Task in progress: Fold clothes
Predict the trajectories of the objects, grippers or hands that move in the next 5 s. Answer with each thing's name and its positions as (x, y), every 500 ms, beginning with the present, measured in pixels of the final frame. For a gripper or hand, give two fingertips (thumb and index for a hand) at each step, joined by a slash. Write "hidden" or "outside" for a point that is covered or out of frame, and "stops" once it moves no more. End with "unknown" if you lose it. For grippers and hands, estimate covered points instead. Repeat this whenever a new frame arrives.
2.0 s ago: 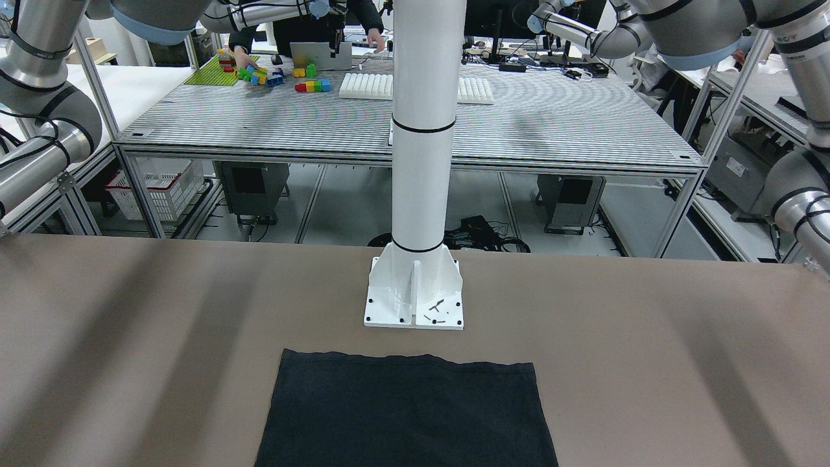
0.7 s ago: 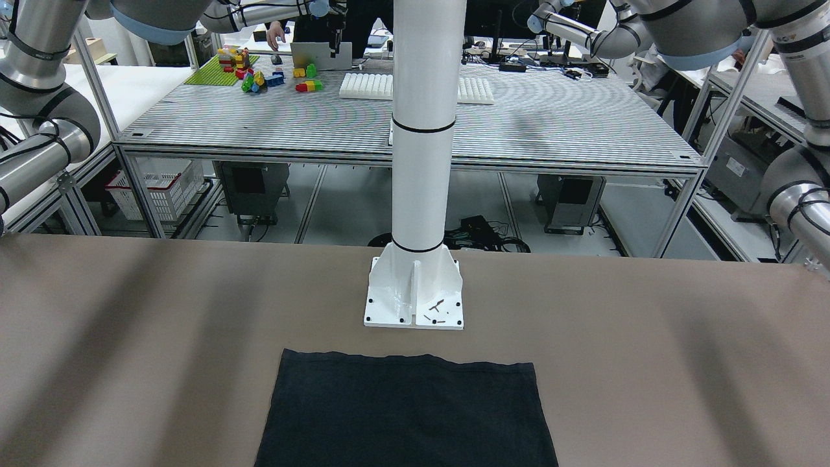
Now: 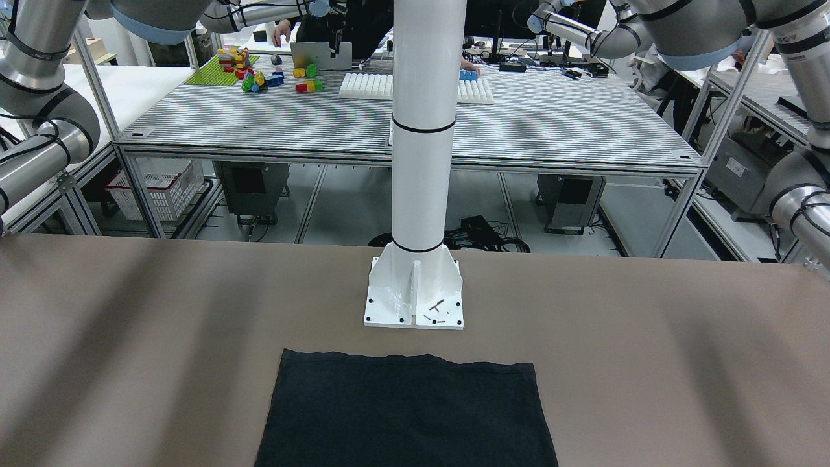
red, yellow and green block stack: (309, 87) (309, 86) (309, 86) hidden hidden hidden hidden (472, 61) stops
hand on the left: (287, 38)/(279, 44) (298, 59)/(292, 66) (309, 81)/(305, 87) (346, 57)/(347, 62) (388, 27)/(393, 31) outside outside outside (328, 30)/(328, 36) (310, 36)/(309, 42) (280, 46)/(276, 52)
hand on the right: (469, 71)/(479, 73) outside outside outside outside outside outside outside outside outside (351, 57)/(355, 61)

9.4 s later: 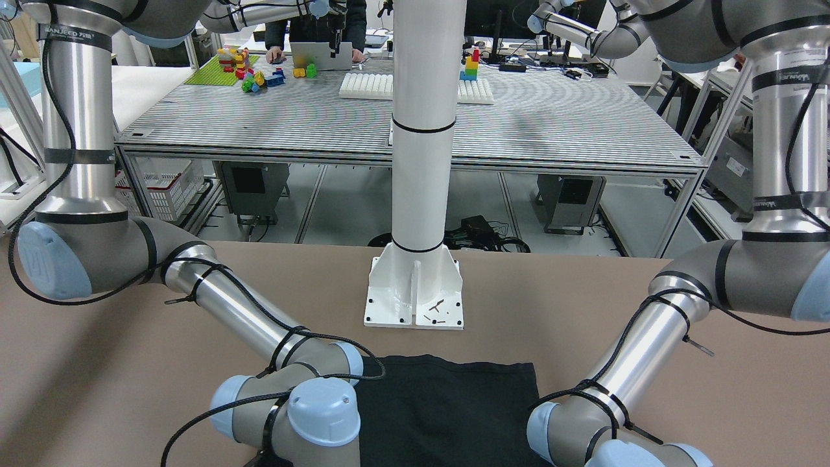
left gripper: outside outside outside outside outside (281, 388)/(317, 394) (278, 349)/(308, 352) (278, 335)/(305, 337) stops
right gripper: outside outside outside outside outside (493, 413)/(533, 420) (507, 367)/(541, 372) (511, 354)/(539, 358) (509, 359)/(533, 363) (515, 361)/(532, 365) (523, 363)/(532, 365)

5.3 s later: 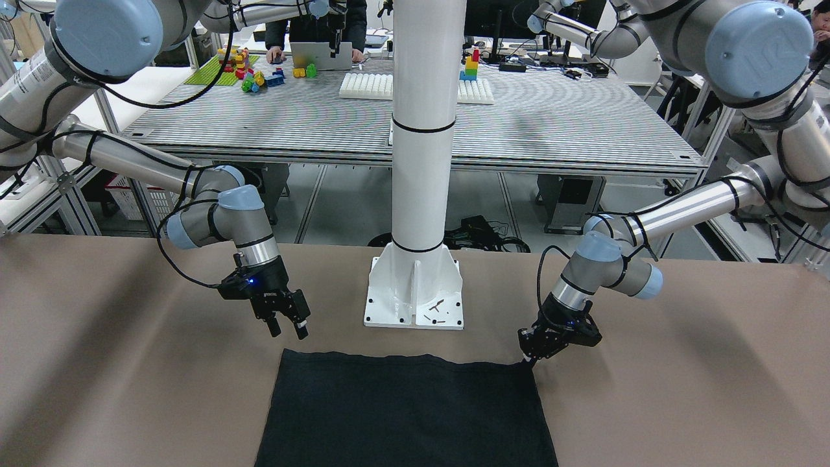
black T-shirt: (407, 418) (407, 418) (407, 418) (407, 417) (407, 416) (407, 412) (406, 405) (406, 384) (406, 363) (405, 381) (403, 403)
left gripper: (275, 335)/(302, 337) (277, 341)/(300, 345) (279, 348)/(299, 352) (284, 350)/(296, 352) (289, 352)/(294, 352) (279, 346)/(284, 346) (272, 336)/(277, 336) (287, 289)/(292, 288) (303, 242)/(307, 240) (274, 300)/(279, 298) (246, 354)/(251, 353)
right gripper: (528, 363)/(532, 365) (527, 361)/(531, 363) (527, 360)/(531, 361) (525, 355)/(529, 356) (523, 350)/(527, 352) (523, 348)/(527, 349) (522, 339)/(527, 341) (515, 291)/(520, 293) (508, 242)/(512, 244) (522, 327)/(527, 328) (542, 395)/(548, 395)

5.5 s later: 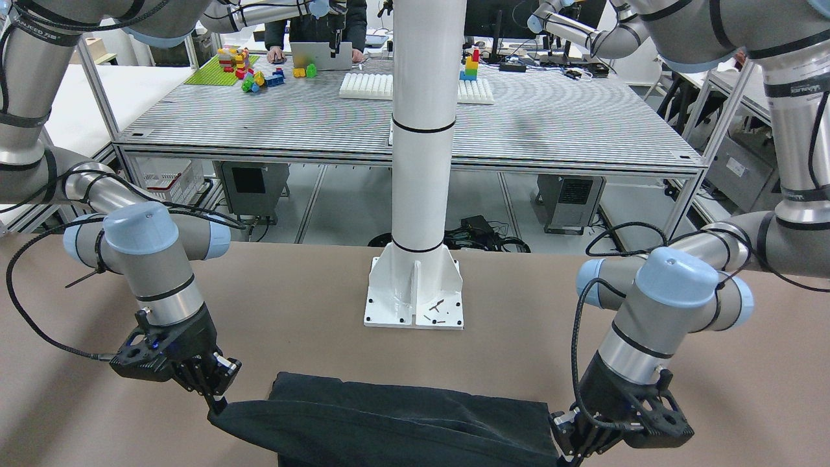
black T-shirt: (401, 427) (401, 432) (402, 437) (402, 437) (402, 437) (402, 437) (402, 437) (402, 437) (402, 437) (380, 437) (382, 441)
right gripper: (564, 466)/(571, 466) outside outside outside (552, 466)/(590, 466) (541, 450)/(578, 457) (532, 434)/(562, 445) (536, 433)/(553, 440) (547, 437)/(554, 441) outside outside

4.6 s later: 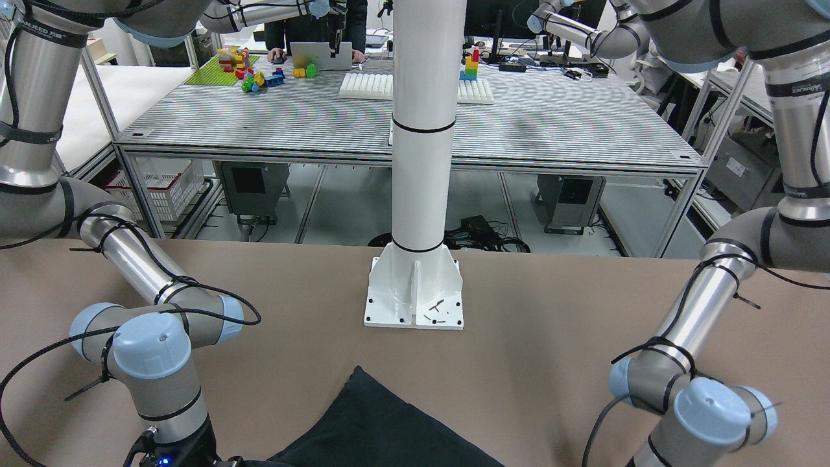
black T-shirt: (376, 437) (384, 441) (392, 445) (398, 449) (398, 449) (398, 449) (398, 449) (398, 449) (396, 447) (387, 441) (381, 437)
left gripper: outside outside outside outside outside (272, 466)/(309, 466) (281, 466)/(309, 466) (291, 466)/(309, 466) (299, 465)/(308, 464) (295, 456)/(304, 453) (291, 447)/(313, 443)

